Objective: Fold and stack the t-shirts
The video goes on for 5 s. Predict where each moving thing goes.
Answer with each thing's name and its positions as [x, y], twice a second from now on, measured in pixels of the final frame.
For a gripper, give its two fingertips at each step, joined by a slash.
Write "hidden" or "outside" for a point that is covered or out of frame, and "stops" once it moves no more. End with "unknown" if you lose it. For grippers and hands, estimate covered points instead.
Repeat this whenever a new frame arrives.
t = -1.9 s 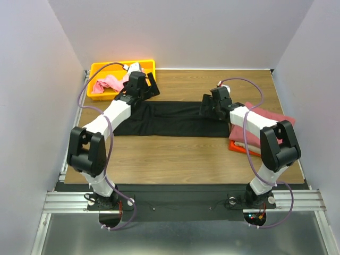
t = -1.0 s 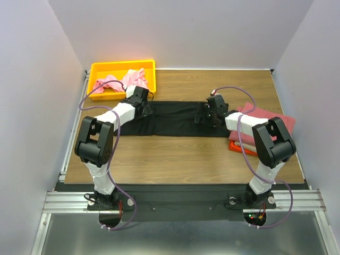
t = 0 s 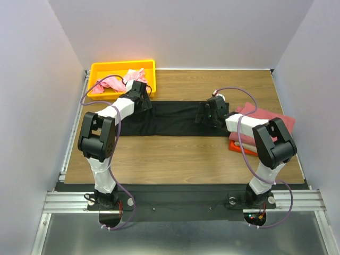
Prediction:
robot's left gripper: [131, 112]/[147, 107] [133, 118]/[142, 115] [135, 118]/[142, 115] [139, 115]/[139, 115] [136, 102]/[136, 102] [129, 101]/[141, 97] [135, 110]/[150, 104] [141, 110]/[156, 105] [136, 98]/[151, 92] [136, 112]/[150, 105] [135, 115]/[148, 108]
robot's right gripper: [196, 120]/[212, 123] [197, 120]/[212, 123] [197, 120]/[212, 123] [197, 120]/[212, 123] [198, 120]/[213, 123] [198, 120]/[214, 123] [198, 120]/[214, 123] [198, 120]/[214, 123] [198, 120]/[214, 123] [198, 116]/[214, 119] [196, 104]/[211, 107]

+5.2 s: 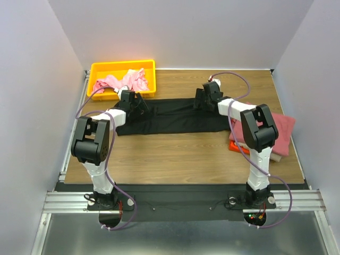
black t-shirt: [172, 116] [165, 126] [154, 140] [155, 141] [155, 141] [155, 141] [156, 142] [156, 142] [154, 142] [150, 139] [147, 138]
robot's left gripper: [133, 115]/[146, 108] [122, 115]/[135, 107] [113, 118]/[126, 108] [143, 115]/[160, 110] [191, 174]/[205, 184] [197, 175]/[207, 183] [204, 175]/[204, 175] [210, 178]/[210, 178] [198, 163]/[198, 163] [171, 154]/[171, 154] [152, 148]/[152, 148]
robot's right gripper: [195, 106]/[210, 108] [187, 127]/[202, 129] [176, 149]/[192, 149] [193, 142]/[209, 145] [209, 144]/[224, 150] [208, 151]/[219, 156] [211, 152]/[213, 153] [215, 149]/[215, 149] [202, 140]/[202, 140] [175, 129]/[175, 129] [162, 124]/[162, 124]

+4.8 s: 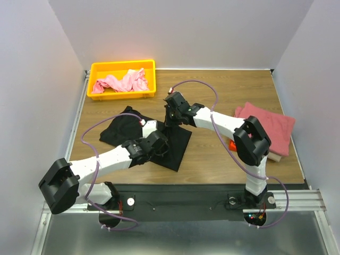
black t-shirt: [148, 138] [146, 137] [146, 137] [145, 137] [144, 137] [157, 148] [180, 147] [169, 147] [160, 143] [152, 146] [151, 147]
robot's left gripper: [157, 151]/[157, 151] [146, 145]/[146, 145] [133, 146]/[150, 140] [163, 156]/[178, 158] [175, 159]/[175, 159] [193, 167]/[193, 167] [209, 160]/[209, 160] [174, 148]/[174, 148] [148, 147]/[148, 147] [139, 155]/[139, 155] [127, 160]/[142, 149]
robot's right gripper: [165, 124]/[165, 124] [158, 123]/[158, 123] [152, 124]/[167, 123] [177, 131]/[190, 132] [183, 132]/[188, 133] [197, 133]/[197, 133] [209, 122]/[209, 122] [183, 117]/[183, 117] [159, 117]/[159, 117] [144, 122]/[144, 122] [132, 129]/[146, 125]

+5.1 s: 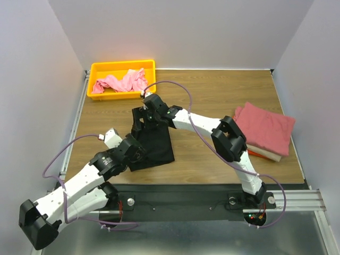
black t-shirt: [151, 147] [151, 147] [166, 149] [175, 159] [177, 161] [178, 160] [176, 150] [170, 142] [168, 140] [168, 140] [164, 139]
robot's left gripper: [126, 159]/[141, 147] [125, 155]/[139, 144] [128, 151]/[143, 140] [141, 145]/[157, 139] [154, 148]/[163, 147] [159, 145]/[159, 145] [154, 136]/[154, 136] [147, 128]/[147, 128] [137, 127]/[151, 118] [130, 141]/[143, 131] [126, 147]/[139, 137]
robot's right gripper: [133, 129]/[148, 124] [141, 137]/[156, 132] [166, 145]/[182, 145] [177, 150]/[194, 149] [194, 145]/[205, 145] [199, 143]/[199, 143] [197, 130]/[197, 130] [191, 124]/[191, 124] [180, 115]/[193, 116] [180, 133]/[193, 132] [176, 132]/[178, 131]

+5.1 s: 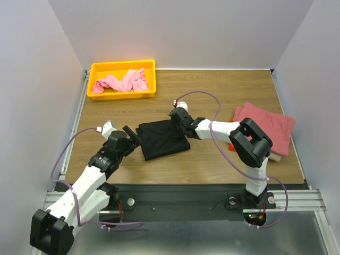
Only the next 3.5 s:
black t-shirt: [163, 139] [195, 134] [237, 122] [248, 120] [252, 120] [254, 124] stops
robot's left gripper: [126, 147]/[139, 137] [126, 148]/[140, 139] [127, 148]/[142, 139] [128, 148]/[142, 140] [129, 149]/[144, 141] [129, 148]/[144, 140] [129, 140]/[143, 131] [108, 127]/[122, 115]
robot's right gripper: [177, 132]/[178, 132] [210, 124]/[210, 124] [248, 110]/[248, 110] [264, 101]/[264, 101] [272, 114]/[273, 114] [266, 112]/[286, 118] [232, 112]/[247, 118] [232, 112]/[245, 117]

